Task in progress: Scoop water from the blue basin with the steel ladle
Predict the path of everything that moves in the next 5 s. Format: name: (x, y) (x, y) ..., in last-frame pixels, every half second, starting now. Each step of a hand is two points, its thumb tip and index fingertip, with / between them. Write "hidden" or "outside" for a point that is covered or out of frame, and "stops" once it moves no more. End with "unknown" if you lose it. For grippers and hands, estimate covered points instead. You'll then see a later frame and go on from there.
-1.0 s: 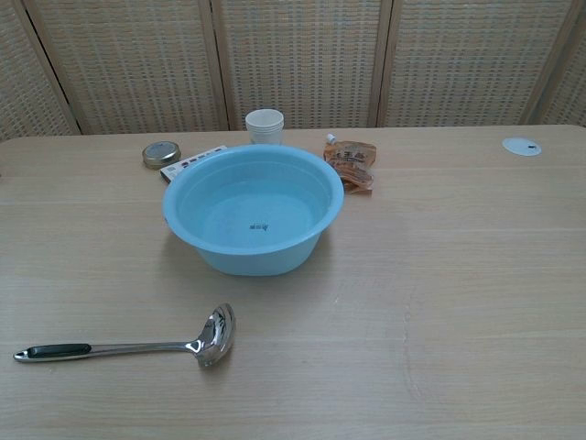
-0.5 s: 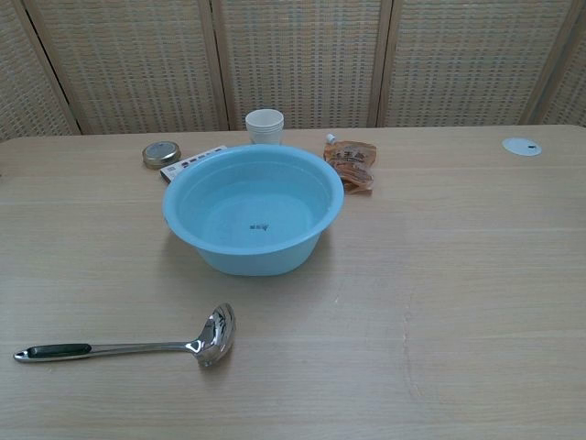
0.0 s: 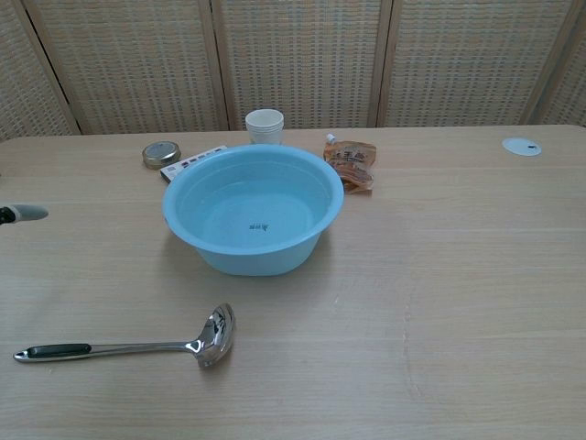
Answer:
steel ladle with black handle: (134, 346) (134, 346) (134, 346) (134, 346) (134, 346) (134, 348) (135, 324) (148, 257) (182, 181) (211, 145) (224, 149)
five-fingered robot hand: (0, 293)/(47, 213) (27, 370)/(50, 320) (50, 363)/(65, 330) (60, 357)/(70, 336) (70, 364)/(82, 345) (73, 363)/(82, 346) (68, 331)/(75, 313) (75, 256)/(83, 238) (107, 167)/(115, 153) (142, 119)/(151, 108) (163, 116)/(175, 105)

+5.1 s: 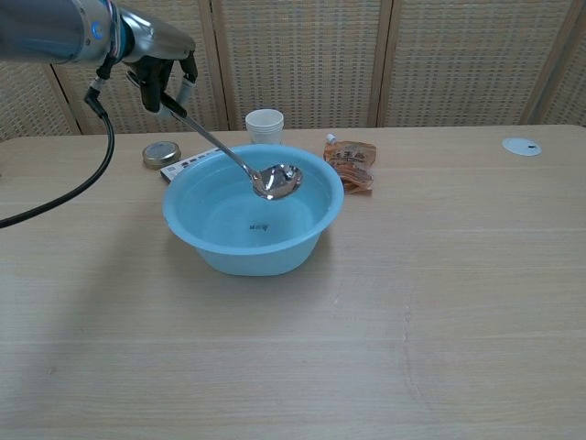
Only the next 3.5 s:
steel ladle with black handle: (226, 149) (223, 167) (222, 173) (233, 186) (235, 182) (233, 161) (223, 138) (211, 127)
five-fingered robot hand: (168, 115)/(179, 104) (171, 128)/(182, 119) (177, 134)/(190, 126) (189, 146)/(201, 137) (189, 144)/(200, 135) (182, 126)/(194, 117) (166, 103)/(178, 93) (151, 90)/(162, 81)

